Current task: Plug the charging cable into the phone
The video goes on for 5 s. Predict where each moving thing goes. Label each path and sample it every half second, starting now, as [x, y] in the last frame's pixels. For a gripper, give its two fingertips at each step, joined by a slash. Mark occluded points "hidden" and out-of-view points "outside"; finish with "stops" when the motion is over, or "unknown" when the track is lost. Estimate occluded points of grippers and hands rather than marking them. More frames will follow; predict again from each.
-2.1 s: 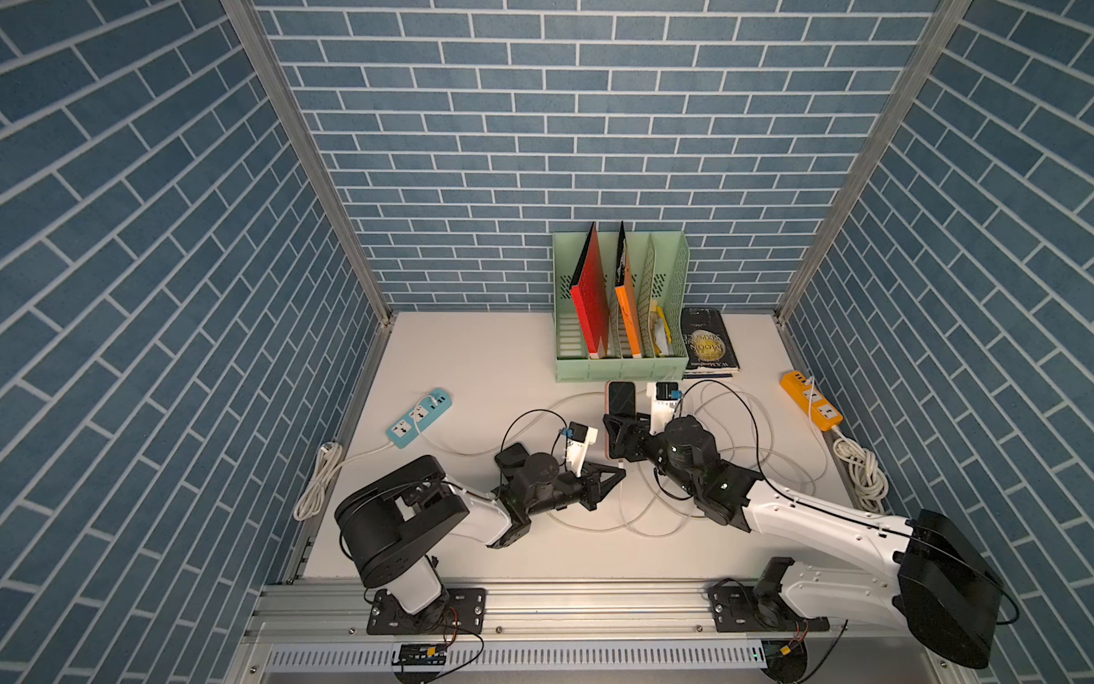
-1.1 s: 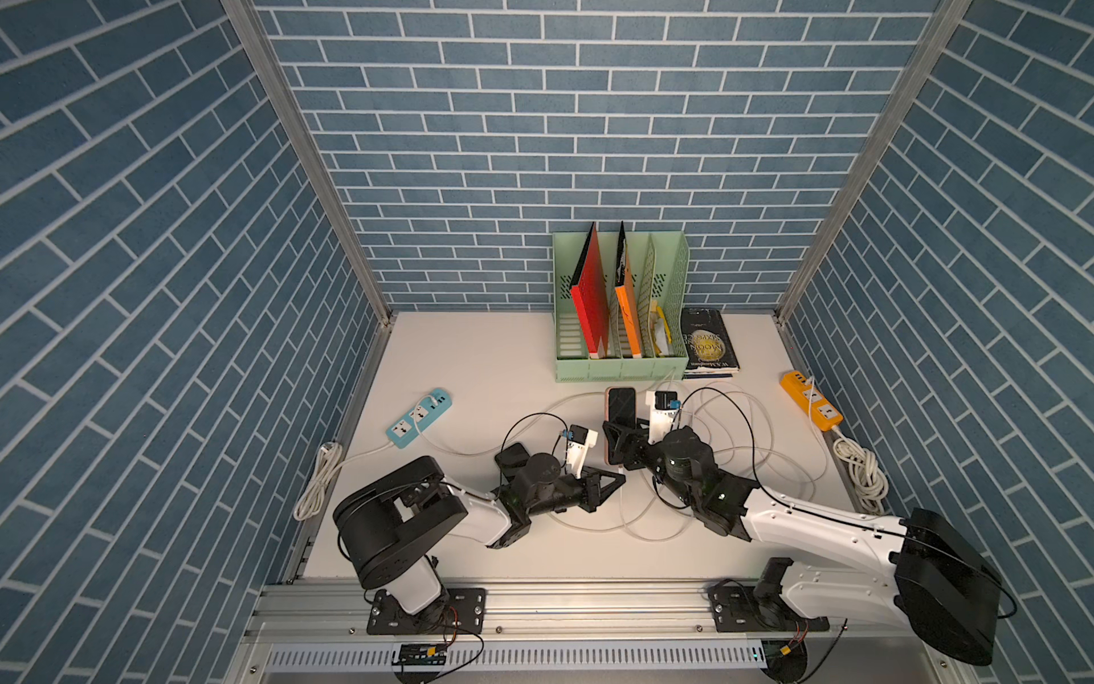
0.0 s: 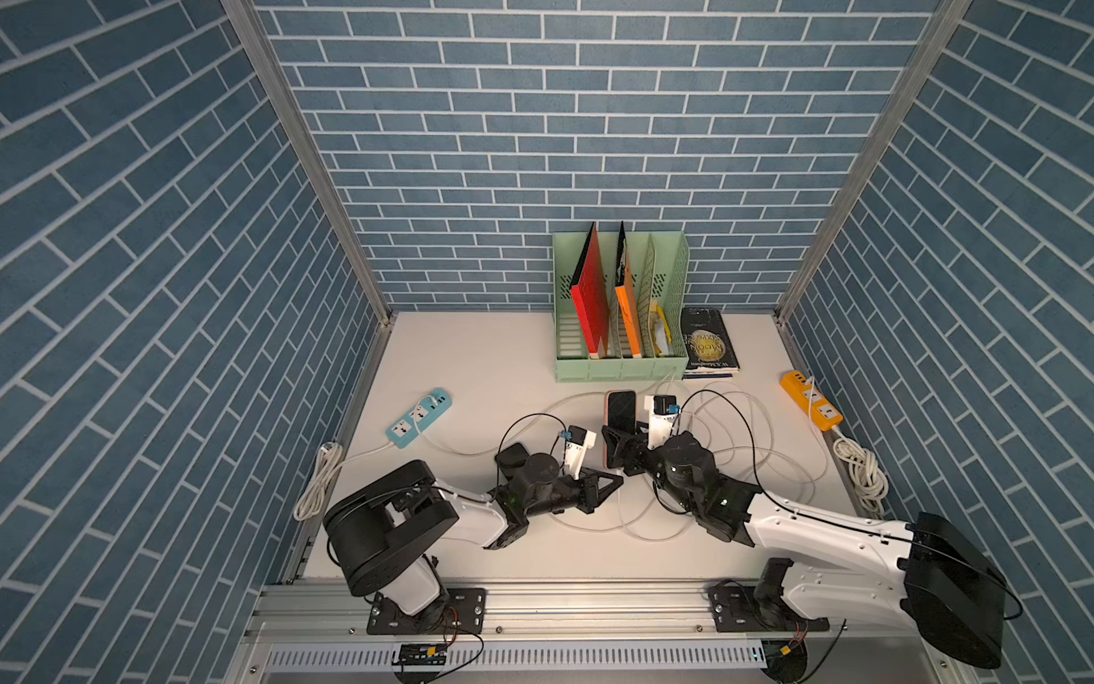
robot's left gripper: [620, 478]/[622, 479] [619, 479]/[621, 480] [616, 480]/[618, 480] [611, 480]/[613, 481] [610, 480]/[612, 480] [609, 478]/[610, 479] [608, 479]/[610, 479] [587, 456]/[606, 463] [575, 451]/[594, 458] [587, 484]/[606, 479] [591, 497]/[611, 490]

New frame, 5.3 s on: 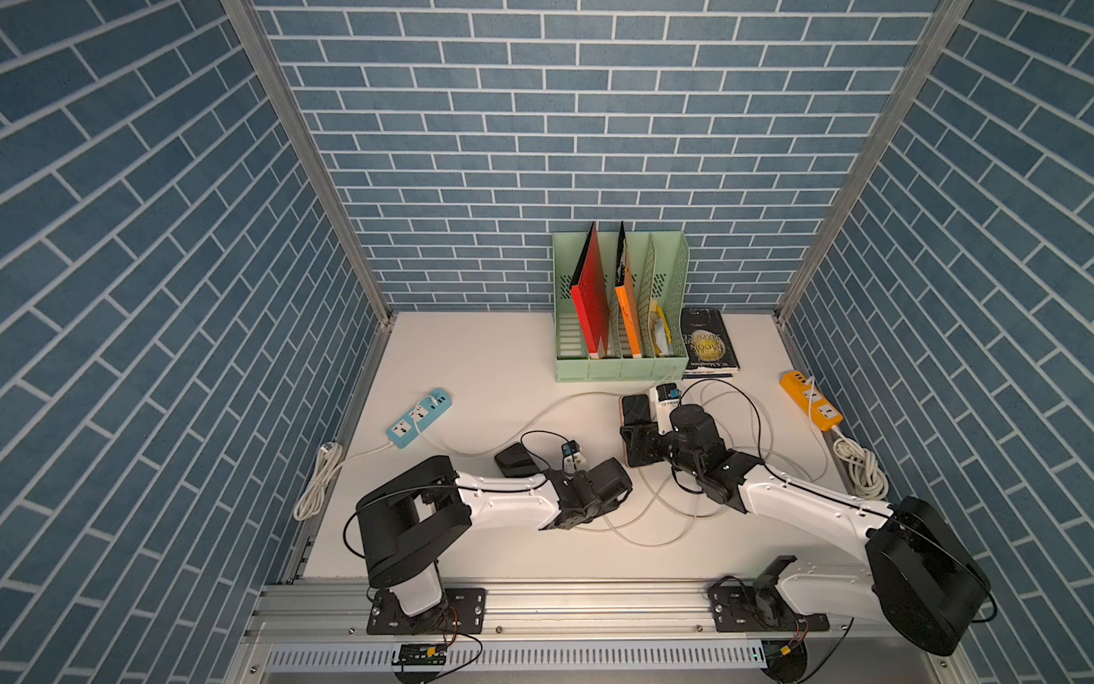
black phone with pink case: [639, 429] [641, 431] [643, 433] [644, 427] [643, 417] [631, 416] [619, 414] [614, 414] [607, 417] stops
robot's left gripper: [593, 501]/[610, 494] [600, 497]/[604, 495] [600, 492]/[602, 491] [594, 468]/[596, 469] [605, 472]/[607, 473] [606, 473]/[608, 474] [599, 472]/[601, 473] stops
robot's right gripper: [622, 429]/[650, 425] [625, 431]/[653, 426] [626, 432]/[654, 428] [629, 428]/[656, 422] [627, 417]/[653, 412] [613, 415]/[643, 412] [601, 411]/[633, 409] [596, 411]/[630, 410] [589, 414]/[623, 413] stops

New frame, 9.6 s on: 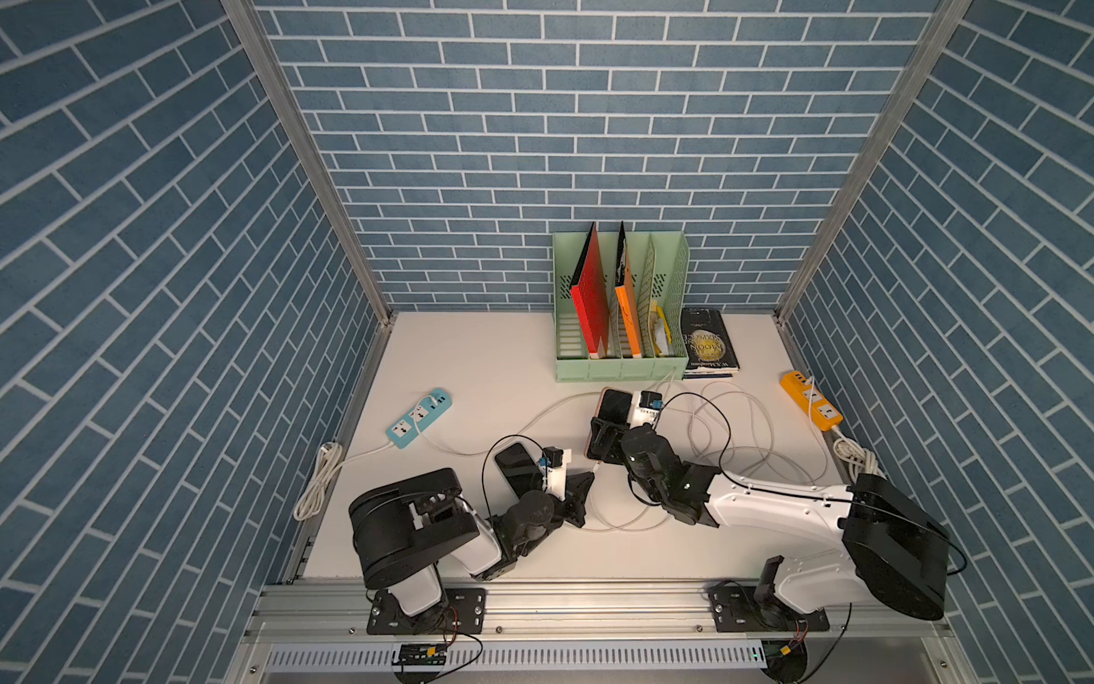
black phone with pink case: [609, 426] [609, 425] [608, 424] [608, 424] [607, 424] [606, 424] [603, 424] [607, 423] [620, 421] [633, 419] [642, 417]
robot's left gripper: [591, 474]/[593, 475] [587, 472]/[588, 473] [585, 470]/[586, 471] [585, 470]/[586, 471] [586, 470]/[588, 470] [586, 470]/[588, 470] [585, 471]/[586, 471] [586, 470]/[590, 472] [580, 460]/[592, 462] [582, 477]/[595, 475] [572, 494]/[585, 491]
robot's right gripper: [592, 421]/[622, 426] [593, 422]/[622, 429] [592, 419]/[619, 427] [591, 420]/[618, 429] [593, 419]/[619, 428] [592, 416]/[616, 427] [588, 414]/[610, 427] [588, 423]/[610, 435] [591, 432]/[614, 444] [621, 413]/[648, 422] [625, 412]/[651, 419]

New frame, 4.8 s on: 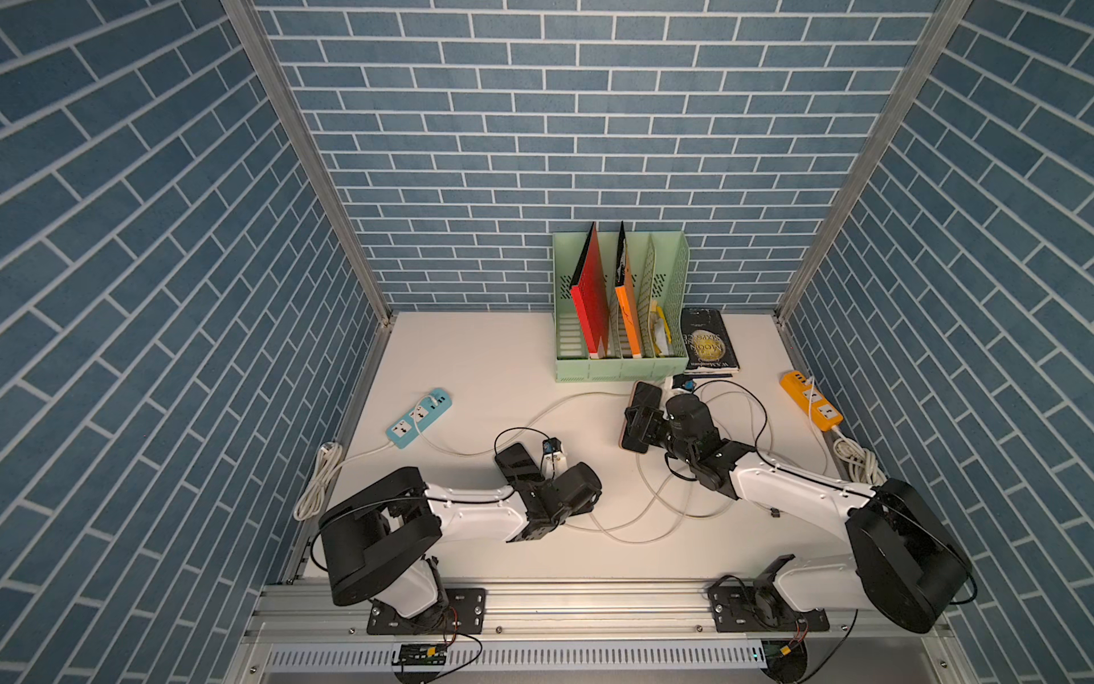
black phone with pink case: [641, 417] [643, 418] [646, 418] [650, 419] [646, 419] [638, 409] [626, 417] [617, 417] [609, 421] stops
robot's left gripper: [572, 490]/[585, 487] [580, 494]/[592, 491] [586, 493]/[593, 491] [588, 490]/[591, 490] [575, 479]/[578, 479] [595, 466]/[597, 468] stops
robot's right gripper: [626, 411]/[653, 419] [623, 412]/[650, 419] [630, 412]/[656, 419] [636, 412]/[662, 419] [635, 412]/[660, 418] [625, 406]/[649, 406] [610, 415]/[637, 414] [600, 414]/[630, 414] [592, 418]/[623, 417] stops

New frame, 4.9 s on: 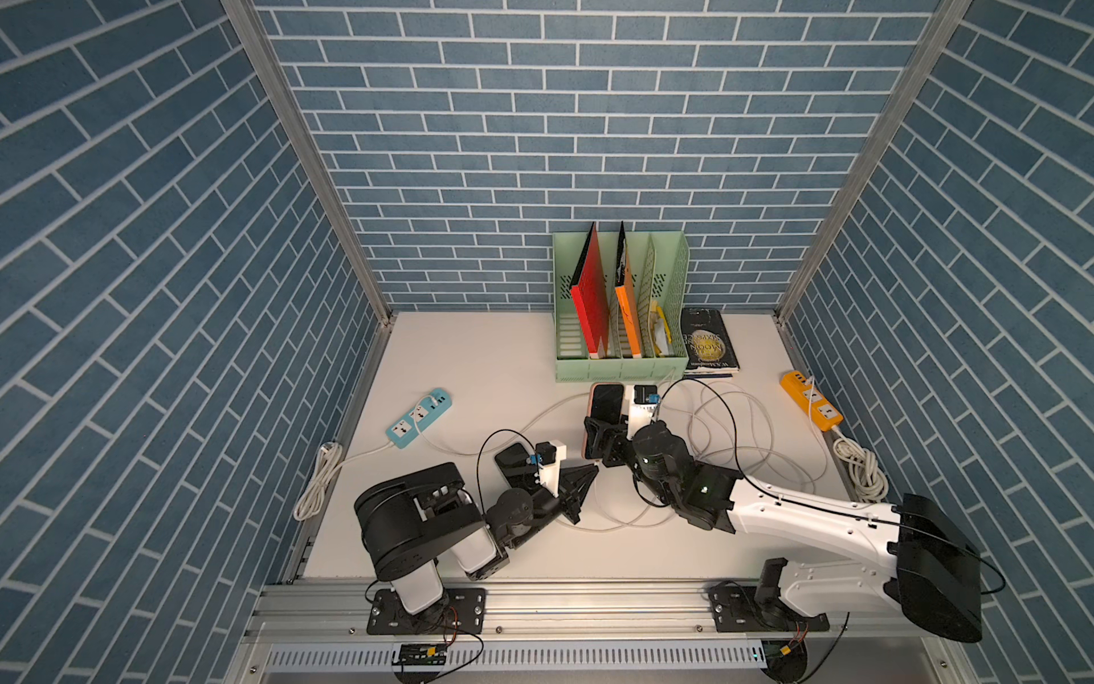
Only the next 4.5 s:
black phone with pink case: [603, 422] [602, 430] [600, 437] [598, 428] [595, 418] [589, 428] [585, 436] stops
robot's left gripper: [595, 467]/[597, 469] [592, 471]/[594, 473] [589, 476]/[591, 477] [568, 469]/[596, 485] [562, 450]/[591, 455] [506, 451]/[545, 438] [458, 442]/[497, 420] [416, 416]/[461, 396] [404, 422]/[449, 410] [414, 402]/[459, 395]
robot's right gripper: [586, 420]/[617, 418] [582, 430]/[614, 426] [582, 435]/[613, 433] [589, 420]/[620, 419] [579, 419]/[610, 416] [567, 432]/[597, 425] [568, 425]/[605, 413] [666, 398]/[711, 394] [727, 419]/[774, 425] [732, 403]/[778, 409]

